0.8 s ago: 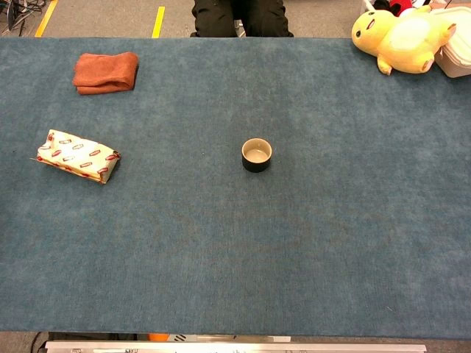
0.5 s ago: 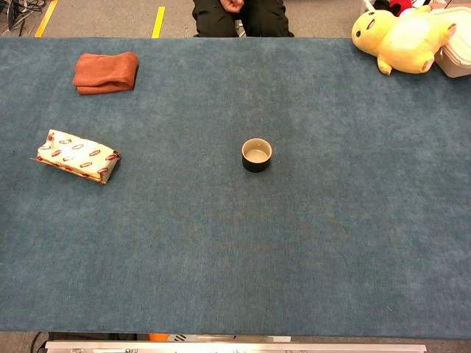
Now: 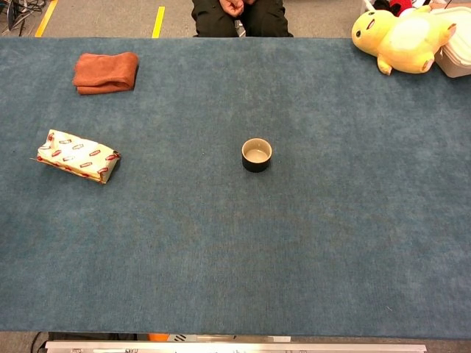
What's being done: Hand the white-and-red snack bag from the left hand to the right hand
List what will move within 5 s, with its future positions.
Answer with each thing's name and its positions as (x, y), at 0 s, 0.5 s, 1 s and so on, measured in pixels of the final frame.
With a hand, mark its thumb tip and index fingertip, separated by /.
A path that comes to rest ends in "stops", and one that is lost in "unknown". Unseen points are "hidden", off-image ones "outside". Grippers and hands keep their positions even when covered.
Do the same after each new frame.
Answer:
white-and-red snack bag: (77, 156) (77, 156) (77, 156) (77, 156) (79, 157) (85, 162) (92, 155) (112, 139) (142, 129) (163, 125) (179, 123)
left robot hand: outside (18, 162)/(49, 107) (24, 168)/(51, 116) (38, 171)/(63, 126) (52, 173)/(73, 135) (65, 173)/(74, 142) (73, 168)/(78, 137) (90, 156)/(96, 120) (117, 148)/(124, 109) (135, 148)/(143, 107) (149, 148)/(156, 107)
right robot hand: outside outside outside outside outside outside outside (467, 124)/(430, 14) (388, 131)/(339, 28) (309, 137)/(245, 46) (251, 138)/(177, 60)

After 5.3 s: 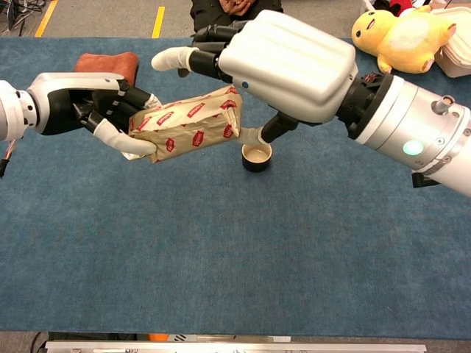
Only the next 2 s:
white-and-red snack bag: (185, 123) (183, 125) (176, 121) (183, 109) (224, 88)
left robot hand: (155, 149)/(162, 108) (155, 149)/(162, 107) (152, 146)/(158, 105) (138, 150)/(154, 103) (114, 141)/(138, 109)
right robot hand: (232, 135)/(153, 65) (216, 140)/(161, 104) (204, 128)/(173, 108) (213, 113)/(182, 95) (258, 91)/(224, 71)

